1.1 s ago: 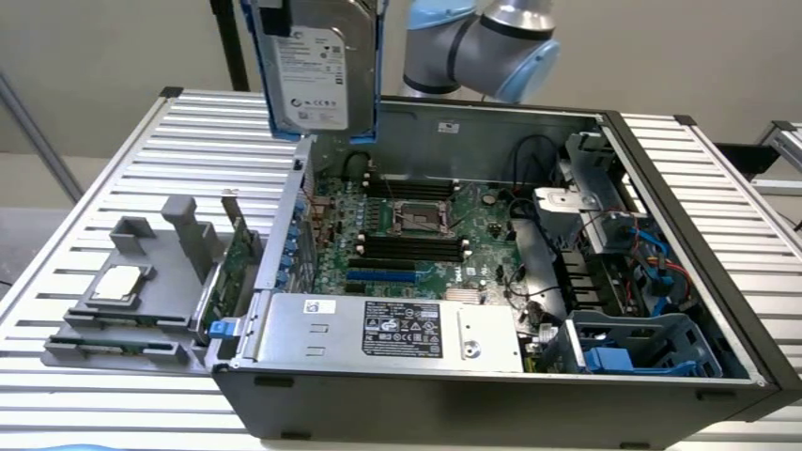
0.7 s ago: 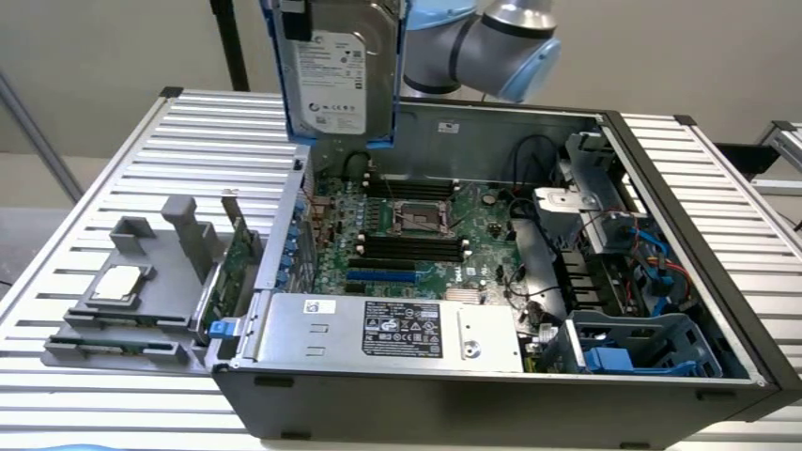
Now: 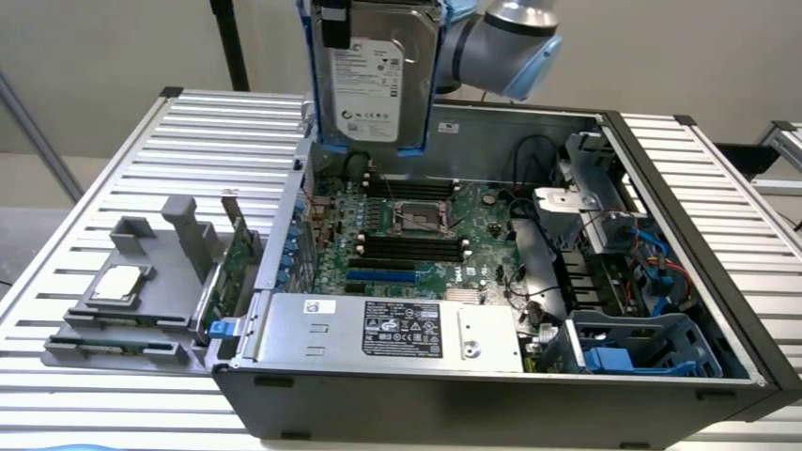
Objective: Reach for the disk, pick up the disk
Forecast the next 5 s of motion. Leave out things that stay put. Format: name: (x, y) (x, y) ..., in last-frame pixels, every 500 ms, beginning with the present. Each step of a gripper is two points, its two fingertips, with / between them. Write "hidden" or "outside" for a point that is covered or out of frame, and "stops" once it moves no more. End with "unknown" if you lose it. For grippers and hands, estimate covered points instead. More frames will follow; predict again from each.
hard disk in blue caddy: (375, 75) (400, 81) (425, 87) (449, 95) (473, 102) (498, 110) (521, 118) (544, 127) (566, 137) (590, 147) (614, 158)
gripper: (342, 33)/(340, 48) (369, 38)/(368, 54) (396, 44)/(396, 60) (424, 49)/(426, 66) (449, 56)/(451, 73) (469, 65)/(472, 82) (489, 74)/(493, 93) (510, 84)/(515, 103) (533, 94)/(539, 115) (557, 105)/(565, 127) (580, 114)/(590, 138)

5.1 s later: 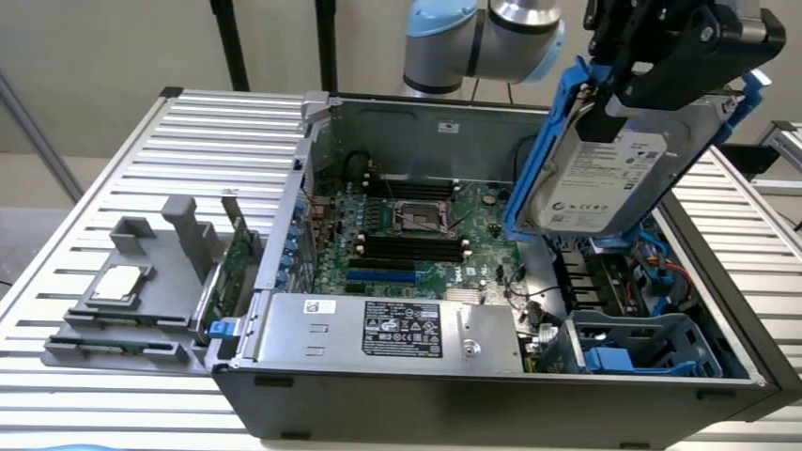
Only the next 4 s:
hard disk in blue caddy: (619, 160) (643, 172) (668, 185) (693, 199) (716, 214) (730, 227) (729, 237) (727, 242) (726, 244)
gripper: (585, 116)/(595, 140) (610, 126)/(621, 151) (638, 139)/(651, 165) (667, 152)/(682, 180) (698, 168)/(716, 198) (723, 182)/(742, 213) (717, 194)/(736, 225) (712, 201)/(730, 231) (712, 201)/(730, 231)

